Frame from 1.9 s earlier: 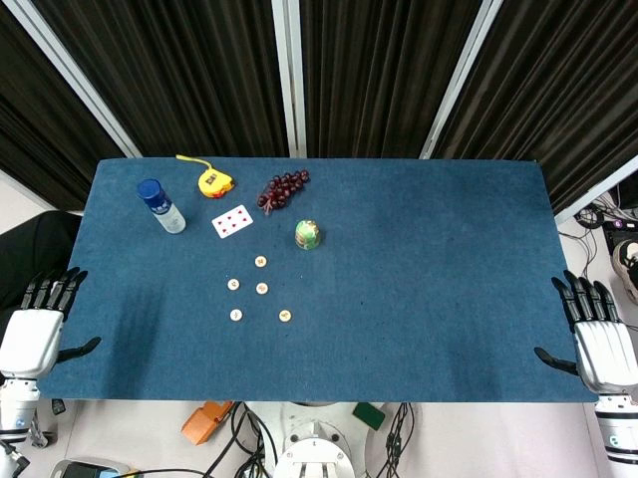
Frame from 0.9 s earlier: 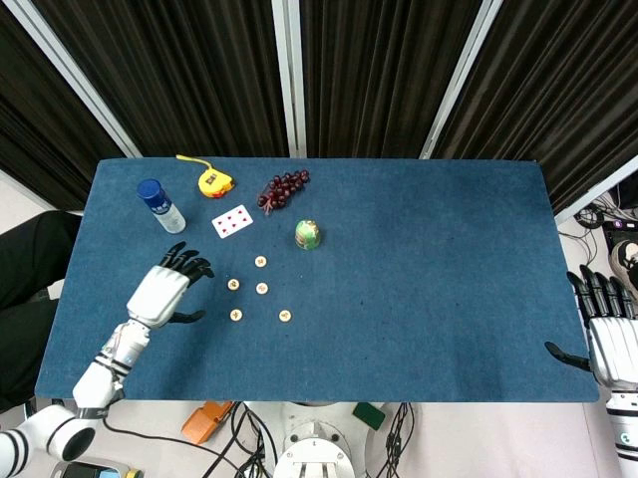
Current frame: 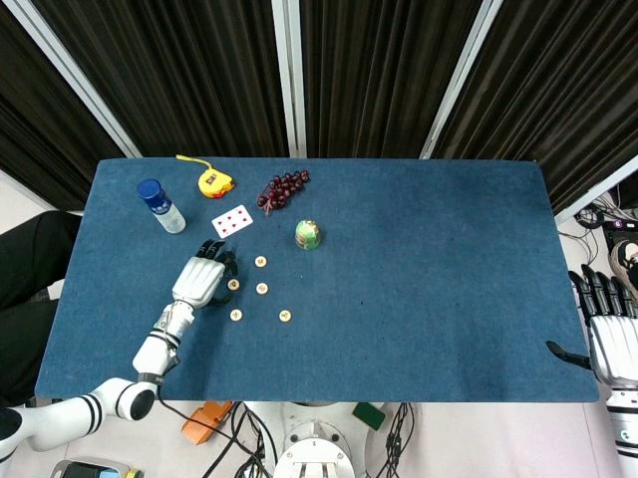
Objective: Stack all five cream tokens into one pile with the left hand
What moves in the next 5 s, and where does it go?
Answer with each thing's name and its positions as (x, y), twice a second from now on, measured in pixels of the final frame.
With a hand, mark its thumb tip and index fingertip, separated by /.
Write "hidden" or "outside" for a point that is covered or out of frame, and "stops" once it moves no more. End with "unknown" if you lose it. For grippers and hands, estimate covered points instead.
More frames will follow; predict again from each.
cream round token: (233, 284) (233, 284) (242, 276) (257, 266) (260, 261) stops
left robot hand: (231, 294)/(235, 275) (232, 291)/(234, 278) (240, 283)/(242, 270) (254, 273)/(256, 259) (256, 267)/(258, 254) (256, 267)/(258, 254) (256, 267)/(258, 254) (255, 270)/(262, 246) (265, 298)/(271, 275) (260, 296)/(264, 282) (260, 291)/(264, 278)
right robot hand: (546, 342)/(569, 272) (547, 343)/(570, 272) (549, 343)/(572, 272) (553, 345)/(578, 274) stops

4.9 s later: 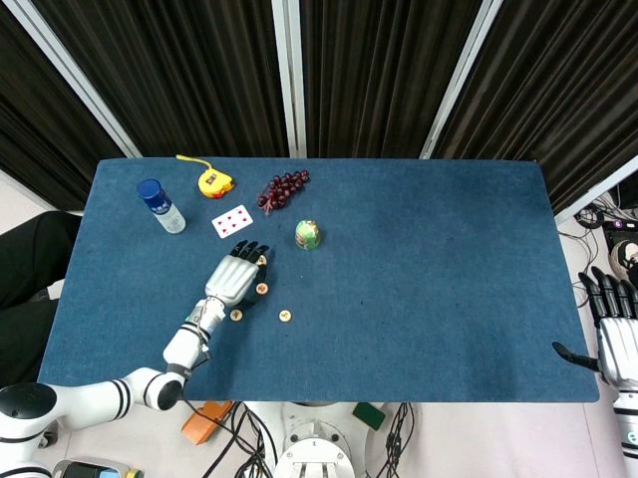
cream round token: (262, 289) (267, 270) (262, 262) stops
cream round token: (236, 315) (236, 315) (236, 315) (236, 315) (236, 315) (236, 315) (236, 315) (236, 315) (236, 315) (240, 306) (254, 279)
left robot hand: (259, 295)/(263, 282) (265, 277)/(267, 263) (261, 269)/(261, 255) (258, 265)/(257, 251) (257, 266)/(257, 251) (246, 293)/(246, 270) (237, 318)/(238, 293) (236, 324)/(237, 305) (236, 322)/(236, 307) (240, 312)/(239, 299) (254, 286)/(253, 272)

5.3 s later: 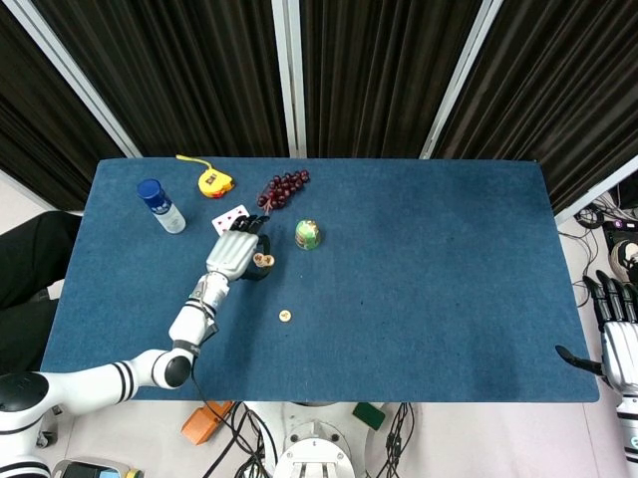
cream round token: (285, 316) (285, 316) (285, 316) (285, 316) (285, 316) (285, 316) (285, 316) (285, 314) (285, 312) (284, 275) (268, 257)
left robot hand: (268, 267)/(266, 253) (263, 263)/(261, 249) (259, 263)/(257, 250) (258, 263)/(258, 249) (281, 301)/(285, 277) (285, 330)/(291, 309) (282, 323)/(286, 308) (282, 321)/(286, 307) (283, 319)/(287, 305) (283, 282)/(285, 268) (267, 264)/(268, 250)

